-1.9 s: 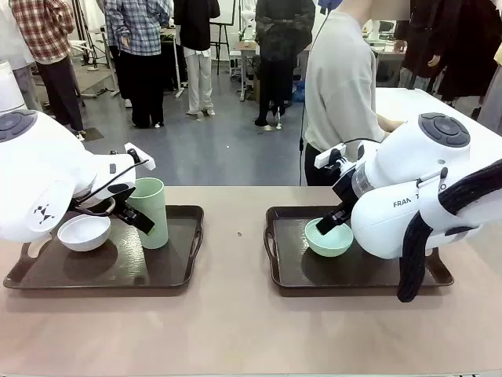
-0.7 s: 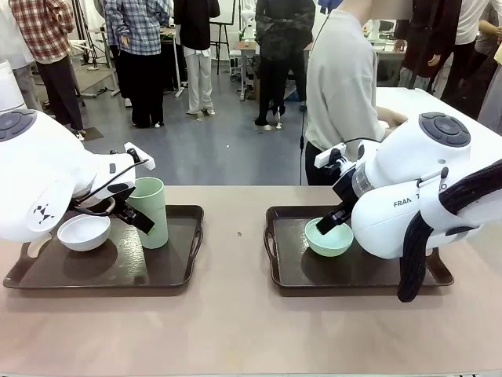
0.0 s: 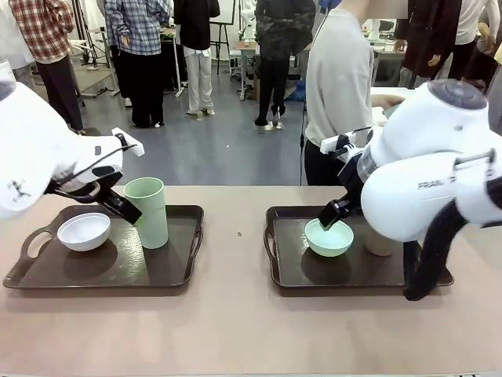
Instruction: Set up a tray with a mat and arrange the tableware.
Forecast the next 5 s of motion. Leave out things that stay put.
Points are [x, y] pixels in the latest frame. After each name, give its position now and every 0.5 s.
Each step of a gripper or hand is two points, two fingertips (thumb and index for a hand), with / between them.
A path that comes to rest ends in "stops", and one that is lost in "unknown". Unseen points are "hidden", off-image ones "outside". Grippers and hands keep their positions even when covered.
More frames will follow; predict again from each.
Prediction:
blue cloth mat: hidden [396, 123] [398, 126] [386, 134] [356, 146] [334, 156] [322, 165] [329, 172] [337, 176] stops
hand on the left: outside [406, 119]/[413, 125] [405, 123]/[409, 130] [384, 128]/[387, 141] [344, 138]/[342, 149] [315, 145]/[309, 156] [302, 149]/[292, 160] [306, 154]/[296, 165] [315, 158]/[303, 168] stops
hand on the right: [399, 102]/[408, 104] [390, 112]/[402, 112] [396, 112]/[408, 115] [383, 117]/[395, 122] [363, 130]/[373, 132] [350, 142]/[358, 145] [347, 153]/[357, 160] [357, 158]/[367, 166] [366, 162]/[376, 172] stops
robot's left gripper: [134, 222]/[107, 205] [103, 229]/[75, 212] [87, 234]/[53, 217] [83, 232]/[50, 221] [54, 181]/[41, 196] outside outside outside stops
robot's right gripper: [356, 213]/[325, 227] [402, 248]/[361, 263] [409, 258]/[366, 272] [408, 244]/[379, 244] [471, 229]/[462, 207] outside outside outside outside stops

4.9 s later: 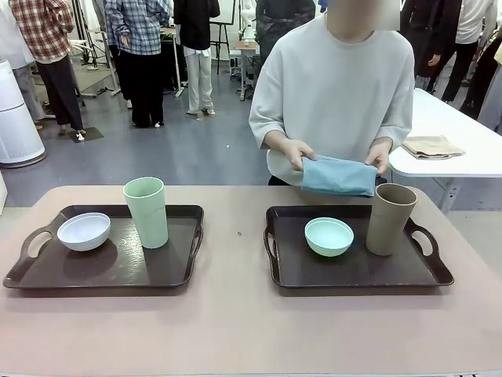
blue cloth mat: [338, 176] [325, 173] [312, 169] [304, 167] [313, 167] [322, 167] [320, 166] [319, 165] [322, 166] [328, 166] [335, 155]
hand on the left: [316, 158]/[304, 169] [310, 148]/[301, 158] [304, 138]/[298, 148] [301, 130]/[299, 139] [311, 133]/[316, 139] [320, 137]/[333, 140] [323, 132]/[328, 141] [320, 130]/[324, 142] [308, 132]/[310, 142] [292, 133]/[292, 141] [281, 116]/[279, 123]
hand on the right: [366, 163]/[377, 172] [358, 160]/[363, 170] [349, 158]/[349, 168] [341, 155]/[338, 164] [338, 148]/[342, 155] [335, 141]/[345, 147] [332, 133]/[339, 142] [328, 130]/[334, 138] [342, 133]/[349, 140] [363, 136]/[370, 143] [384, 139]/[389, 150]
robot's left gripper: outside outside outside [18, 186]/[7, 212] [105, 175]/[77, 193] [187, 204]/[148, 213] [227, 198]/[187, 206] [230, 197]/[190, 205] [282, 178]/[240, 180] [302, 194]/[262, 193] [308, 197]/[269, 196]
robot's right gripper: outside outside outside outside outside [485, 188]/[480, 207] [478, 198]/[472, 219] [476, 195]/[471, 216] [459, 186]/[467, 214] [423, 197]/[435, 223] [414, 204]/[425, 227]

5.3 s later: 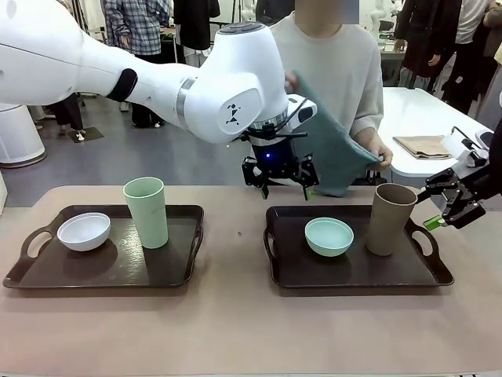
mint green bowl: [329, 236] [329, 236] [329, 236] [329, 236] [329, 236] [329, 236] [329, 236] [329, 236] [329, 236] [326, 232] [328, 220]
tall brown cup: [390, 218] [389, 218] [389, 218] [386, 218] [385, 218] [384, 218] [384, 217] [383, 217] [383, 217] [384, 215] [387, 207]
blue cloth mat: [328, 145] [324, 131] [326, 137] [328, 141] [329, 143] [328, 140] [326, 137] [324, 134] [318, 137] [319, 147] [318, 163]
hand on the left: [295, 77]/[297, 83] [323, 53]/[327, 60] [336, 70]/[342, 73] [332, 83]/[336, 89] [307, 102]/[311, 107] [312, 94]/[317, 97] [318, 86]/[323, 87] [324, 78]/[329, 77] [322, 84]/[328, 83] [321, 101]/[326, 101] [314, 120]/[317, 124]
hand on the right: [375, 155]/[381, 165] [357, 160]/[358, 174] [344, 94]/[340, 101] [345, 81]/[342, 87] [362, 86]/[358, 93] [352, 84]/[349, 91] [343, 83]/[340, 88] [333, 82]/[330, 86] [334, 86]/[330, 93] [335, 103]/[330, 110] [342, 126]/[338, 132]
robot's left gripper: [307, 197]/[268, 196] [312, 210]/[275, 208] [318, 216]/[282, 212] [319, 218]/[284, 215] [315, 216]/[280, 215] [316, 220]/[282, 219] [317, 223]/[283, 222] [302, 237]/[301, 237] [303, 237]/[303, 237] [304, 235]/[302, 235] [306, 218]/[304, 218]
robot's right gripper: [414, 202]/[426, 226] [405, 205]/[418, 225] [405, 201]/[417, 221] [392, 201]/[403, 225] [389, 206]/[401, 229] [378, 214]/[391, 237] [369, 223]/[382, 246] [369, 234]/[372, 238] [369, 230]/[375, 242] [369, 226]/[379, 244] [376, 210]/[385, 228]

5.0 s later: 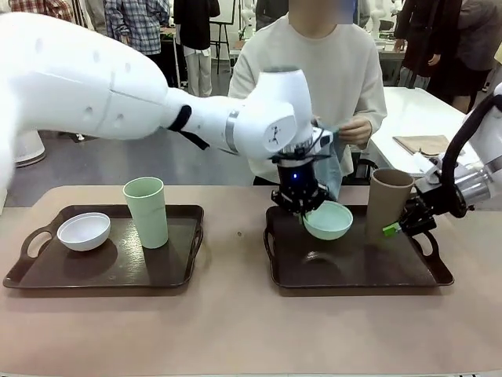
mint green bowl: [328, 220] [330, 174] [328, 164] [329, 166] [330, 167] [330, 167] [330, 167] [330, 167] [327, 172] [322, 181] [318, 204]
tall brown cup: [387, 207] [412, 154] [418, 140] [418, 142] [417, 144] [417, 144] [417, 144] [417, 144] [415, 150] [412, 160] [403, 184]
blue cloth mat: [318, 163] [330, 124] [337, 131] [339, 167] [343, 201] [354, 231] [359, 262] stops
hand on the left: [314, 120]/[317, 124] [243, 71]/[247, 67] [245, 83]/[246, 81] [260, 137]/[258, 140] [273, 189]/[269, 197] [274, 232]/[277, 245] [273, 252]/[276, 268] [264, 204]/[261, 213] [262, 194]/[258, 202] [257, 191]/[253, 200] [258, 190]/[253, 199]
hand on the right: [342, 126]/[338, 132] [401, 69]/[396, 77] [421, 76]/[416, 85] [430, 135]/[429, 145] [444, 191]/[445, 202] [472, 235]/[469, 249] [454, 255]/[467, 270] [389, 205]/[405, 207] [376, 193]/[387, 198] [357, 185]/[362, 194] [352, 184]/[355, 193]
robot's left gripper: [306, 218]/[304, 218] [304, 171]/[302, 171] [302, 170]/[300, 170] [303, 170]/[301, 170] [303, 170]/[301, 170] [303, 170]/[301, 170] [303, 170]/[301, 170] [303, 170]/[301, 170] [303, 170]/[301, 170] [300, 175]/[299, 175] [292, 208]/[291, 208]
robot's right gripper: [376, 210]/[385, 228] [396, 160]/[407, 182] [397, 158]/[409, 181] [397, 159]/[409, 181] [397, 159]/[408, 181] [397, 159]/[408, 181] [397, 159]/[408, 181] [397, 159]/[408, 181] [397, 159]/[408, 181] [396, 164]/[407, 187] [385, 203]/[396, 223]

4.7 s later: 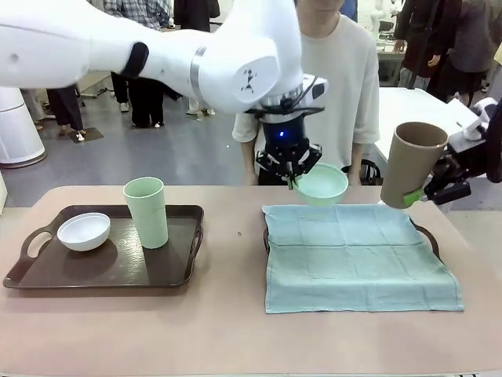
mint green bowl: [320, 185] [316, 217] [319, 221] [324, 229] stops
tall brown cup: [411, 164] [397, 198] [397, 199] [394, 205] [390, 212] [388, 215] stops
beige cloth mat: hidden [428, 147] [428, 147] [428, 147] [428, 147] [428, 147] [428, 147] [428, 147] [427, 146] [422, 145] [404, 137]
hand on the left: [256, 189]/[251, 199] [260, 190]/[255, 199] [258, 190]/[253, 199] [241, 189]/[237, 199] [253, 190]/[250, 199] [332, 179]/[334, 188] [391, 153]/[388, 160] [435, 153]/[431, 160] [437, 148]/[437, 157] [424, 141]/[427, 150] [399, 132]/[403, 141]
hand on the right: [349, 182]/[352, 192] [355, 185]/[358, 194] [347, 184]/[350, 193] [334, 183]/[343, 187] [346, 171]/[352, 172] [370, 144]/[379, 141] [380, 129]/[391, 126] [394, 132]/[403, 129] [402, 135]/[412, 133] [403, 134]/[414, 135] [392, 122]/[403, 125]
robot's left gripper: [294, 189]/[292, 189] [294, 219]/[292, 219] [297, 222]/[296, 223] [301, 231]/[300, 231] [302, 231]/[300, 231] [311, 232]/[290, 233] [314, 223]/[287, 225] [304, 211]/[280, 213] [281, 192]/[255, 193] [240, 169]/[210, 168] [235, 170]/[205, 169]
robot's right gripper: [391, 181]/[403, 203] [381, 210]/[392, 228] [383, 210]/[393, 229] [379, 216]/[391, 236] [376, 221]/[387, 240] [373, 223]/[386, 245] [388, 215]/[399, 236] [419, 207]/[424, 222] [437, 174]/[420, 185] [445, 160]/[417, 173] [441, 159]/[413, 171]

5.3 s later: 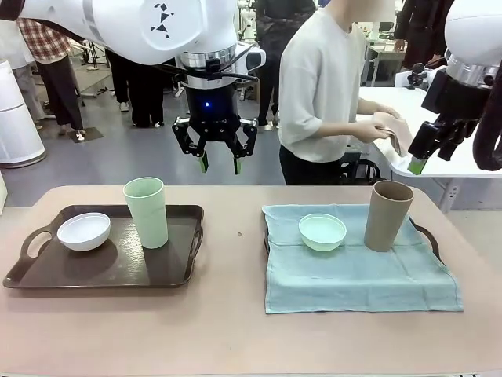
beige cloth mat: [395, 133] [359, 141] [299, 140] [234, 135] [192, 141] [161, 150] [145, 154] [132, 157] [123, 158] [126, 155] [135, 149]
hand on the left: [384, 126]/[389, 136] [339, 130]/[340, 139] [282, 124]/[278, 132] [221, 117]/[212, 123] [183, 120]/[172, 123] [149, 126]/[137, 127] [128, 130]/[115, 133] [111, 134]/[97, 138] [101, 136]/[85, 142] [104, 130]/[89, 136] [114, 119]/[100, 126]
hand on the right: [387, 114]/[399, 118] [367, 124]/[375, 126] [314, 126]/[320, 130] [252, 125]/[257, 132] [210, 133]/[214, 141] [182, 141]/[188, 150] [170, 142]/[176, 152] [162, 142]/[169, 152] [155, 143]/[162, 152] [158, 143]/[166, 152] [168, 143]/[175, 152]
robot's left gripper: [237, 170]/[206, 169] [237, 170]/[206, 169] [204, 166]/[174, 167] [105, 171]/[75, 171] [98, 172]/[67, 171] [49, 158]/[13, 176] [14, 128]/outside [10, 135]/[2, 169] outside outside outside
robot's right gripper: [442, 159]/[414, 171] [442, 159]/[414, 171] [480, 180]/[444, 184] [497, 188]/[458, 189] [497, 188]/[458, 189] outside/[494, 179] outside outside outside outside outside

